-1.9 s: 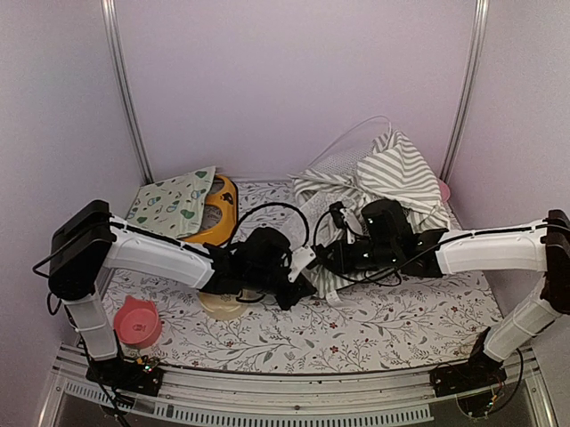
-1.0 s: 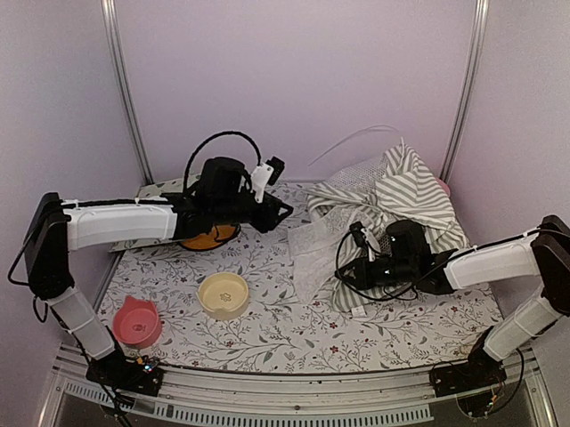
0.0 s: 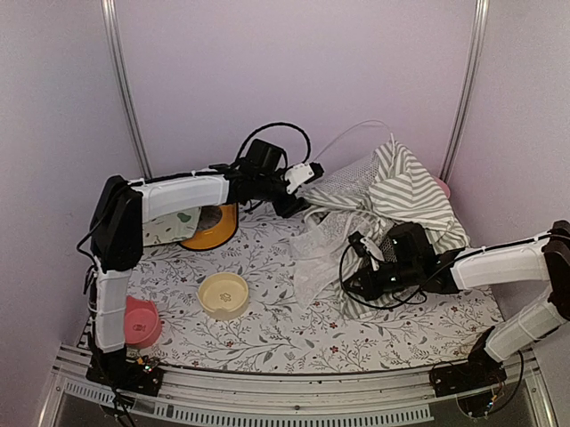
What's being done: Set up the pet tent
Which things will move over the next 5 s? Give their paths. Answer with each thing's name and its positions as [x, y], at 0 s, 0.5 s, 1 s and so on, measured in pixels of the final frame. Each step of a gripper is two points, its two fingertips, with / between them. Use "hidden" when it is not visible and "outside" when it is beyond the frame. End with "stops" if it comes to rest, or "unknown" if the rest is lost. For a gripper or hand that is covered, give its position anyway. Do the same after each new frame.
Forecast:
striped fabric pet tent with white poles: [384, 222] [386, 214] [391, 193] [395, 172] [399, 158] [400, 157] [401, 159] [407, 194] [411, 214] [412, 223] [412, 224]
robot's left gripper: [299, 188]/[308, 207] [306, 203]/[306, 203] [310, 175]/[310, 175] [310, 172]/[311, 172] [318, 155]/[318, 155] [318, 155]/[318, 155] [323, 164]/[323, 164] [334, 186]/[334, 186] [343, 208]/[343, 208] [346, 218]/[346, 218] [345, 220]/[345, 220]
robot's right gripper: [344, 284]/[344, 284] [351, 282]/[358, 278] [374, 233]/[397, 228] [402, 192]/[429, 193] [431, 133]/[456, 142] [488, 101]/[507, 117] [428, 125]/[449, 137] [369, 143]/[394, 166] [411, 136]/[422, 168] [428, 115]/[442, 146] [434, 160]/[455, 184]

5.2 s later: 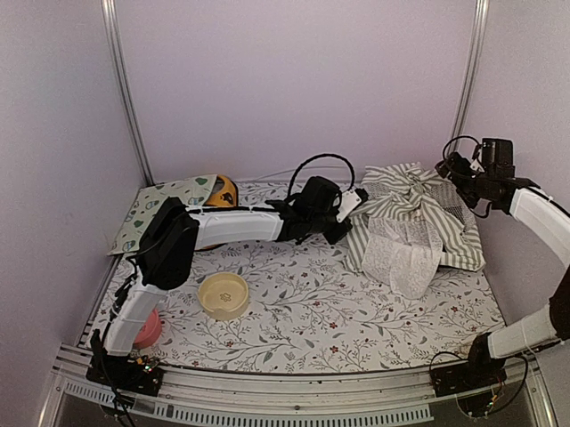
striped fabric pet tent with white poles: [412, 225] [413, 225] [414, 226] [417, 229] [419, 220] [421, 178] [432, 114] [430, 100] [425, 102] [423, 101] [426, 94]
robot's left gripper: [345, 219]/[346, 220] [345, 219]/[346, 220] [347, 218]/[347, 218] [350, 232]/[350, 233] [348, 215]/[348, 216] [325, 156]/[344, 171] [299, 94]/[319, 111] [276, 67]/[295, 84] [297, 105]/[309, 125] [298, 116]/[306, 132] [311, 120]/[311, 120]
robot's right gripper: [435, 166]/[455, 188] [403, 173]/[416, 201] [408, 159]/[412, 190] [410, 179]/[408, 198] [407, 183]/[407, 184] [399, 129]/[399, 130] [402, 66]/[403, 67] [391, 68]/[391, 68] [377, 90]/[378, 90] [374, 90]/[374, 89] [372, 81]/[372, 81]

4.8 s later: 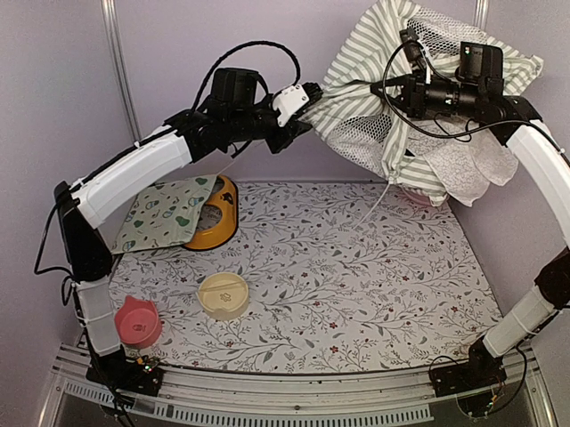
striped fabric pet tent with white poles: [423, 100] [425, 86] [408, 71] [384, 58] [379, 63] [370, 50] [337, 23] [331, 30] [316, 37] [318, 55] [315, 57]
robot's left gripper: [302, 116]/[309, 128] [313, 109]/[313, 109] [309, 93]/[310, 94] [296, 88]/[296, 88] [290, 86]/[290, 86] [290, 87]/[291, 87] [285, 86]/[286, 86] [276, 85]/[277, 85] [277, 85]/[277, 85] [290, 121]/[290, 121] [291, 121]/[292, 121]
robot's right gripper: [371, 89]/[372, 88] [369, 65]/[370, 64] [359, 46]/[380, 42] [358, 58]/[381, 58] [361, 70]/[376, 68] [368, 47]/[368, 32] [366, 66]/[363, 52] [375, 104]/[392, 102] [370, 86]/[379, 85] [354, 98]/[385, 91] [337, 102]/[359, 105]

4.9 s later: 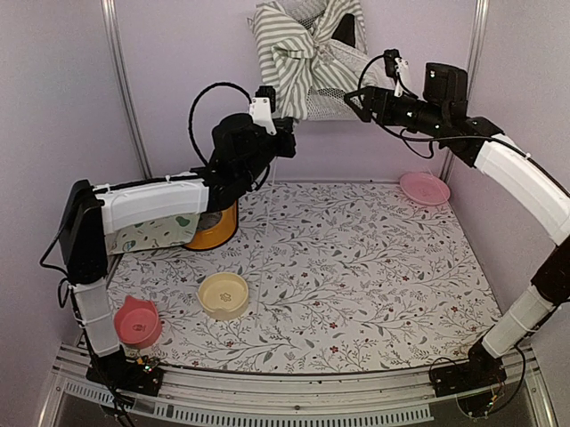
striped fabric pet tent with white poles: [315, 57] [314, 57] [316, 59] [313, 61] [312, 63] [310, 64] [308, 67] [298, 87] [287, 107] stops
robot's left gripper: [289, 120]/[290, 120] [300, 127]/[301, 127] [304, 133]/[304, 133] [307, 142]/[308, 142] [305, 146]/[320, 153] [281, 198]/[302, 213] [287, 258]/[292, 261] [300, 277]/[301, 277] [303, 270]/[304, 270] [325, 261]/[325, 261] [334, 255]/[334, 255]
robot's right gripper: [344, 98]/[367, 101] [311, 108]/[331, 114] [302, 111]/[319, 115] [302, 117]/[316, 121] [308, 124]/[309, 124] [309, 127]/[309, 127] [307, 125]/[307, 125] [307, 159]/[310, 159] [307, 182]/[315, 182] [309, 180]/[323, 180] [314, 178]/[339, 174]

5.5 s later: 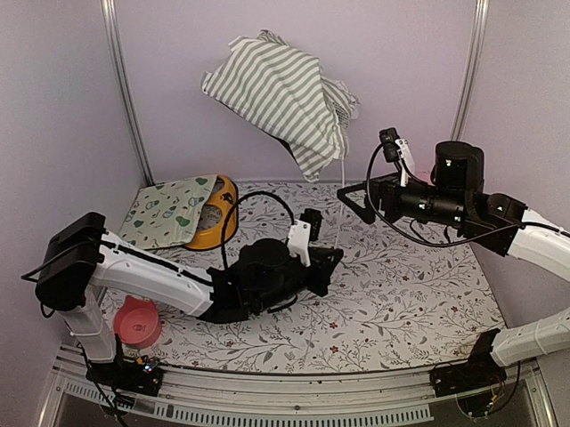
striped fabric pet tent with white poles: [282, 101] [284, 96] [286, 95] [286, 94] [287, 92] [286, 90] [284, 89] [285, 83] [286, 77] stops
robot's left gripper: [339, 250]/[339, 251] [346, 242]/[346, 242] [351, 240]/[352, 240] [353, 239]/[353, 239] [354, 236]/[355, 236] [353, 236]/[354, 236] [336, 233]/[345, 237] [304, 236]/[317, 242] [295, 179]/[311, 189] [294, 158]/[309, 168] [297, 154]/[307, 161]
robot's right gripper: [337, 195]/[362, 187] [360, 273]/[374, 262] [338, 324]/[346, 314] [323, 323]/[328, 317] [317, 321]/[320, 318] [317, 322]/[317, 322] [321, 321]/[322, 321] [317, 312]/[317, 312] [313, 307]/[313, 307] stops

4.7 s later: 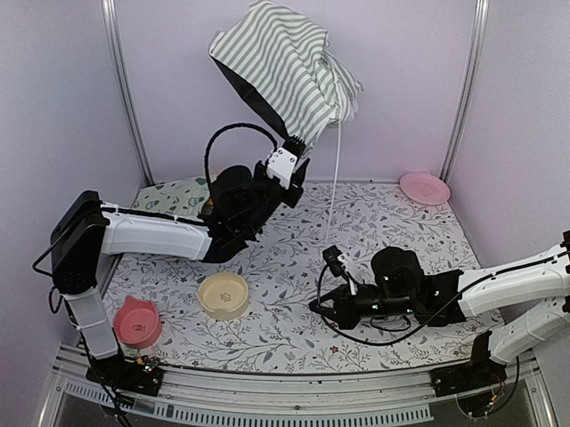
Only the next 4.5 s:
striped fabric pet tent with white poles: [285, 76] [283, 73] [282, 73] [282, 74] [279, 110] [267, 134] [254, 157] [245, 176] [242, 187] [236, 194]
robot's left gripper: [293, 152]/[306, 161] [297, 152]/[308, 160] [296, 153]/[306, 160] [302, 157]/[302, 157] [306, 210]/[306, 210] [298, 245]/[298, 245] [282, 253]/[282, 253] [269, 264]/[269, 264] [262, 287]/[263, 287] [259, 291]/[259, 291]
robot's right gripper: [311, 305]/[311, 305] [310, 303]/[310, 303] [310, 305]/[310, 305] [309, 305]/[309, 305] [311, 305]/[311, 305] [297, 290]/[297, 290] [275, 262]/[275, 262] [263, 249]/[263, 249] [274, 282]/[274, 282] [285, 318]/[285, 318]

